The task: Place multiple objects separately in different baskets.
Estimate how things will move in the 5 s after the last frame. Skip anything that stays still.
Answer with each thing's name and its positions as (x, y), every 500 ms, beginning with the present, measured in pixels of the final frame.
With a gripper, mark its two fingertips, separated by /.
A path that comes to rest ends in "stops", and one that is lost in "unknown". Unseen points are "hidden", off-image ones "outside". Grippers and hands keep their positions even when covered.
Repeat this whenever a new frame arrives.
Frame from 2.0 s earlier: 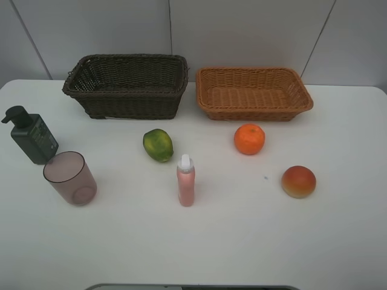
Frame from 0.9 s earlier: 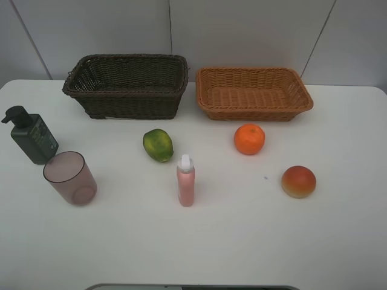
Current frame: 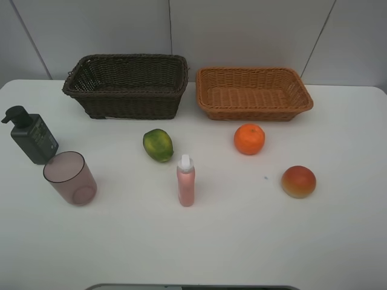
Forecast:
red-yellow peach: (299, 182) (299, 182) (299, 182) (299, 182) (299, 182) (299, 182) (299, 182) (300, 182) (306, 169) (301, 134) (282, 85)
robot gripper: outside outside (373, 133)/(386, 129) (308, 160)/(360, 159) (287, 171)/(335, 173) (280, 176)/(325, 181) (274, 185)/(318, 189) (281, 187)/(316, 187) (287, 175)/(322, 175) (283, 140)/(317, 137) (266, 91)/(298, 86)

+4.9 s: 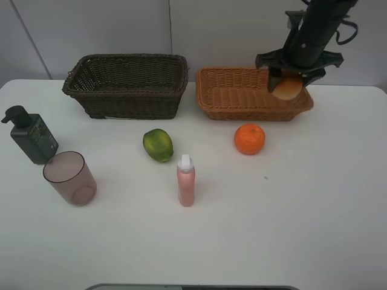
red-yellow peach: (287, 86) (266, 84) (261, 94) (260, 94) (260, 94) hidden hidden hidden hidden hidden hidden
robot gripper: (270, 91)/(304, 86) (252, 89)/(279, 87) (248, 98)/(275, 95) (245, 95)/(278, 92) (245, 84)/(281, 81) (239, 104)/(278, 100) (233, 123)/(274, 119) (228, 138)/(269, 134) (226, 143)/(266, 140) (228, 147)/(266, 144) (233, 147)/(264, 144)

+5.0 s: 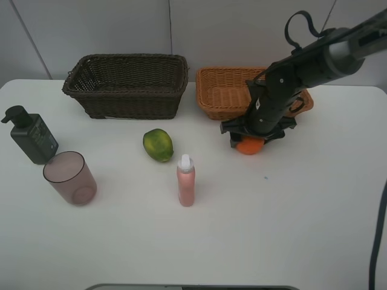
orange: (249, 139) (249, 139) (265, 120) (257, 95) (249, 70) (239, 83) (236, 85) stops
robot gripper: (233, 147)/(264, 144) (233, 147)/(264, 144) (246, 128)/(282, 125) (238, 103)/(273, 100) (230, 78)/(264, 76) (222, 88)/(252, 86) (220, 90)/(249, 88) (216, 89)/(251, 87) (222, 81)/(261, 78) (230, 86)/(273, 81) (240, 110)/(284, 99)

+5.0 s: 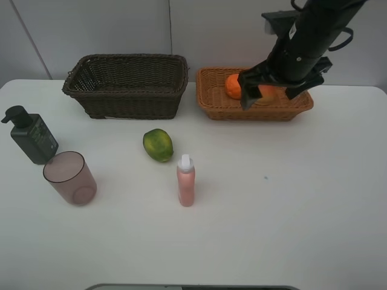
green mango: (158, 145) (158, 145) (158, 145) (158, 145) (158, 145) (158, 145) (163, 144) (162, 143) (167, 127) (207, 92) (233, 82)
robot gripper: (244, 109)/(289, 99) (191, 116)/(232, 98) (159, 133)/(198, 111) (141, 147)/(180, 125) (141, 152)/(179, 133) (142, 157)/(178, 139) (150, 155)/(175, 141) (149, 154)/(175, 140) (152, 138)/(181, 124) (189, 101)/(221, 90) (217, 89)/(248, 82)

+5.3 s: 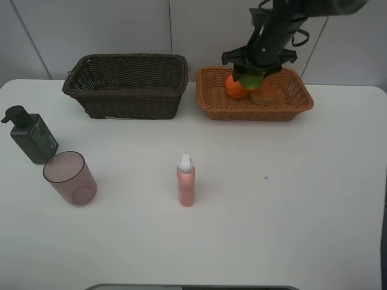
green mango: (250, 76) (241, 89) (233, 98) (233, 98) (233, 98) hidden (233, 98) stops
robot gripper: (235, 81)/(265, 77) (228, 89)/(258, 86) (223, 89)/(258, 88) (220, 81)/(260, 77) (216, 93)/(261, 87) (190, 118)/(242, 112) (164, 145)/(222, 138) (164, 168)/(219, 159) (172, 181)/(211, 174) (182, 179)/(202, 175) (182, 179)/(202, 175)

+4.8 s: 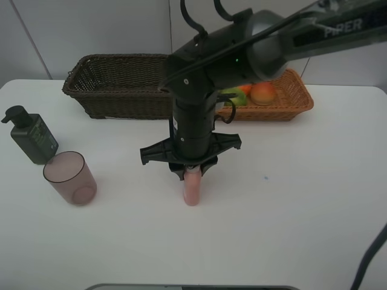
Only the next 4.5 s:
pink bottle with white cap: (192, 180) (189, 147) (180, 104) (169, 77) (159, 57) (161, 73) (163, 82) (145, 89) (148, 91) (151, 93)
robot gripper: (182, 179)/(202, 175) (178, 148)/(199, 139) (169, 105)/(190, 94) (159, 76)/(178, 69) (152, 56)/(169, 52) (154, 69)/(172, 64) (155, 72)/(172, 68) (170, 75)/(207, 63) (247, 75)/(292, 71) (321, 76)/(373, 79)

